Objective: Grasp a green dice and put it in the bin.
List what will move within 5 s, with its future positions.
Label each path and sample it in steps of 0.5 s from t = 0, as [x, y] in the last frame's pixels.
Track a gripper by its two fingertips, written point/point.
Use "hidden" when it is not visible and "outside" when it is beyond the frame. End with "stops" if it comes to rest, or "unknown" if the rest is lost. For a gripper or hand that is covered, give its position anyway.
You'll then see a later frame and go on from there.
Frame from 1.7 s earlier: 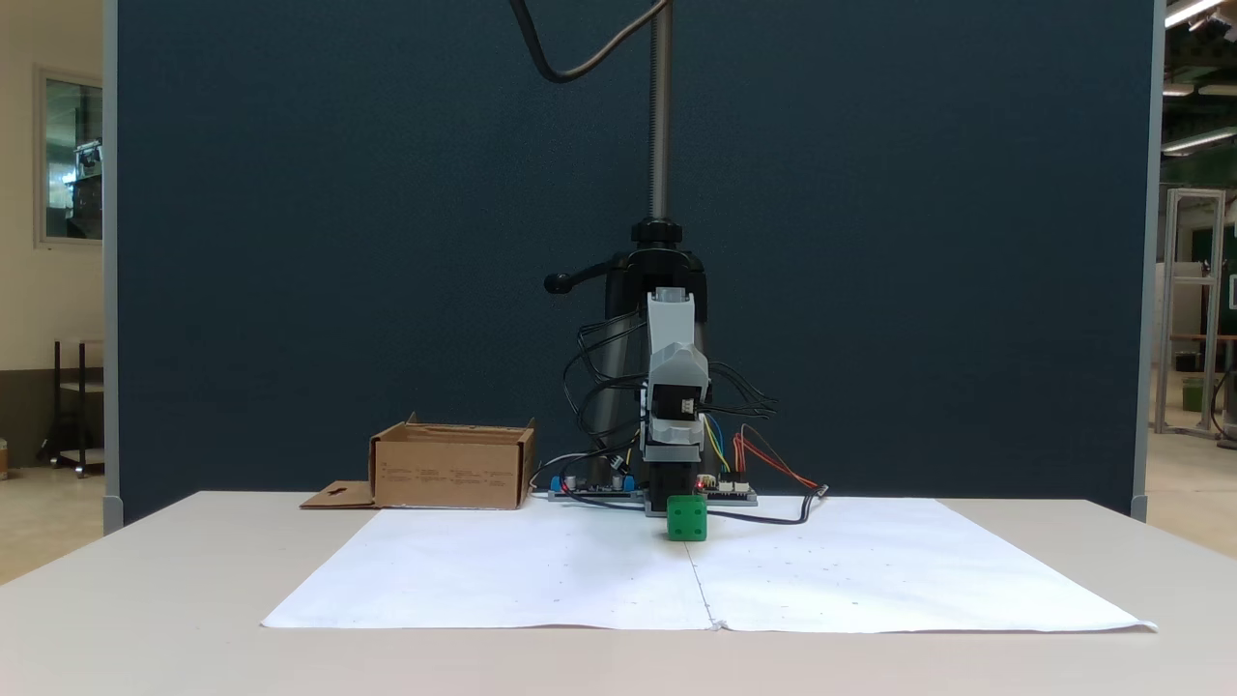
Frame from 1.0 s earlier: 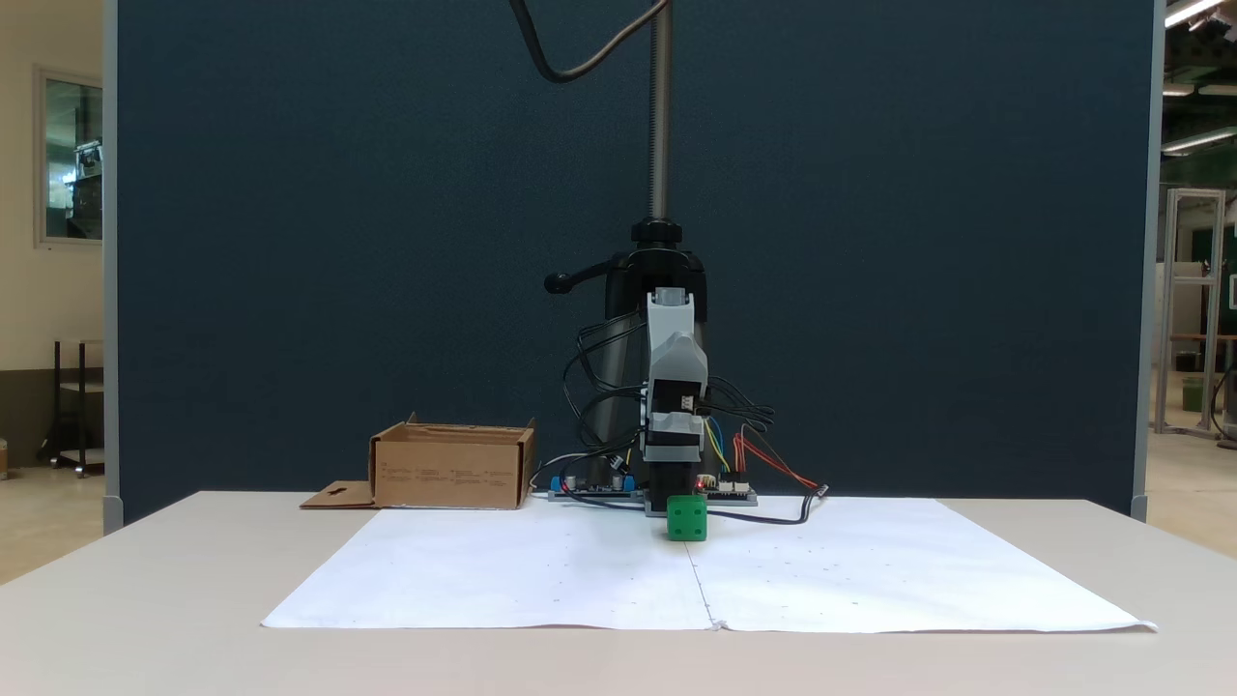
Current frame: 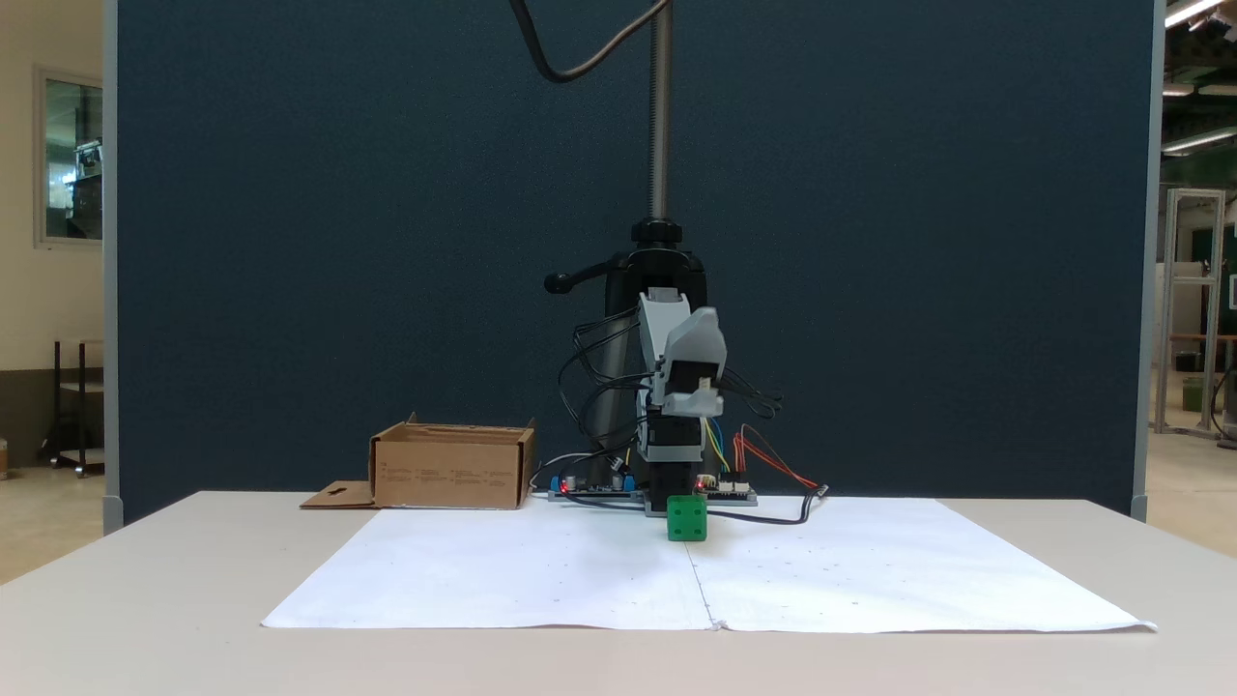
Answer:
grey robot gripper: [705, 309]/[705, 319] [689, 418]/[689, 424] [681, 445]/[679, 468] [683, 382]/[680, 433] [680, 370]/[678, 424] [679, 387]/[678, 427] [677, 431]/[677, 441] [677, 432]/[677, 441] [677, 433]/[677, 443] [682, 444]/[681, 451] [684, 467]/[682, 470]

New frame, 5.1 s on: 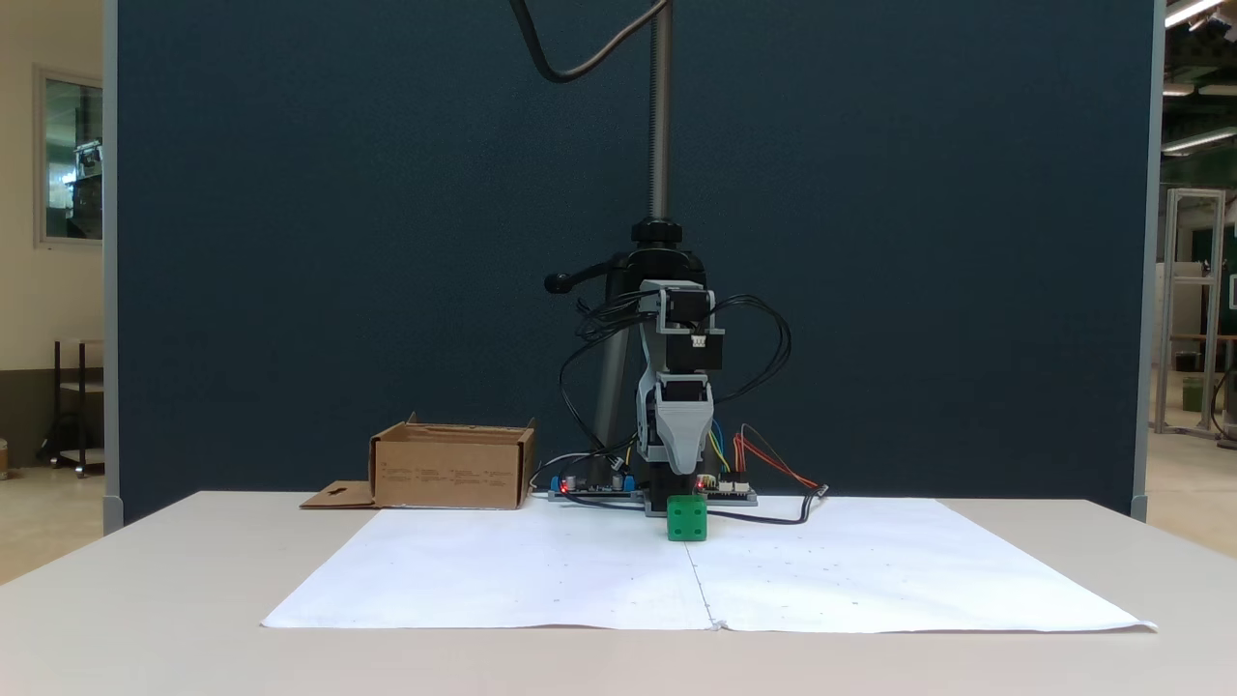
green dice: [688, 518] [688, 518] [688, 518] [688, 518] [688, 518] [688, 518] [688, 518] [688, 518] [687, 518] [682, 489] [551, 381]
grey robot gripper: [684, 472]/[682, 474] [684, 485]/[682, 485] [677, 491]/[677, 491] [686, 510]/[684, 507] [685, 523]/[683, 518] [684, 530]/[682, 523] [684, 541]/[682, 529] [682, 546]/[681, 532] [682, 544]/[682, 531] [677, 510]/[677, 501] [520, 387]/[564, 396]

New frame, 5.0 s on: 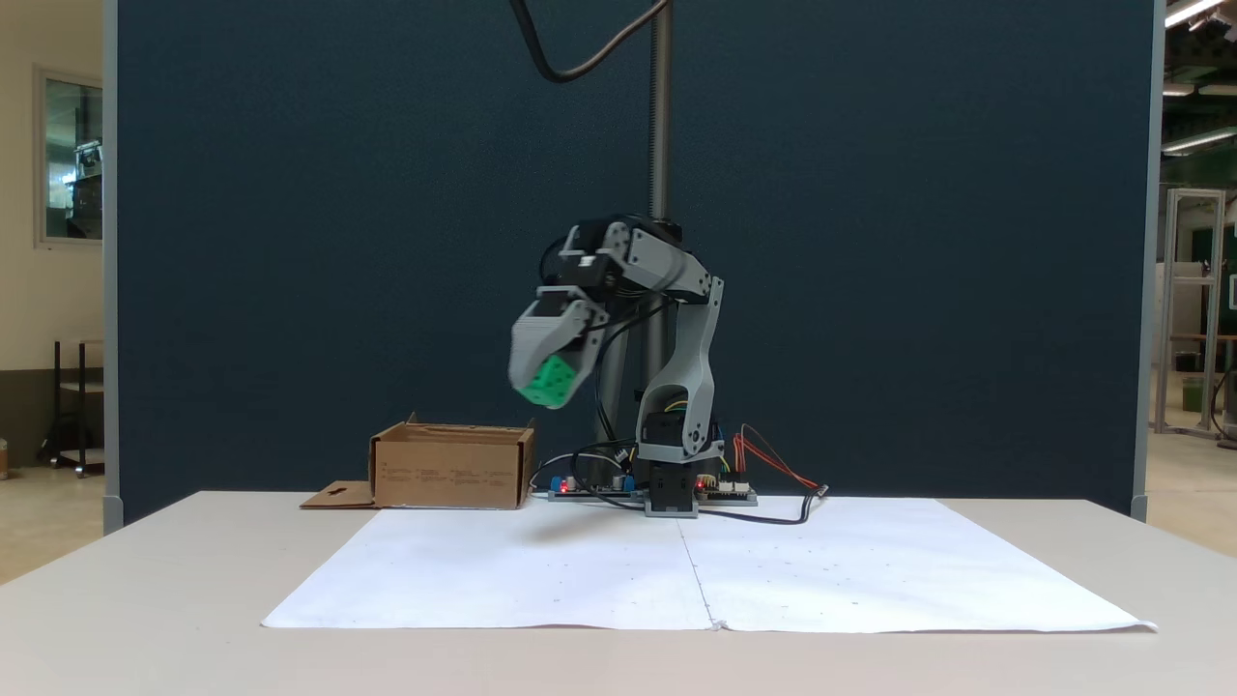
grey robot gripper: [520, 387]/[564, 396] [476, 391]/[526, 408] [433, 395]/[488, 420] [392, 391]/[452, 427] [568, 321]/[582, 398] [702, 306]/[687, 393] [710, 325]/[697, 385] [708, 347]/[701, 376] [704, 353]/[700, 365] [696, 333]/[695, 344] [692, 309]/[692, 321]

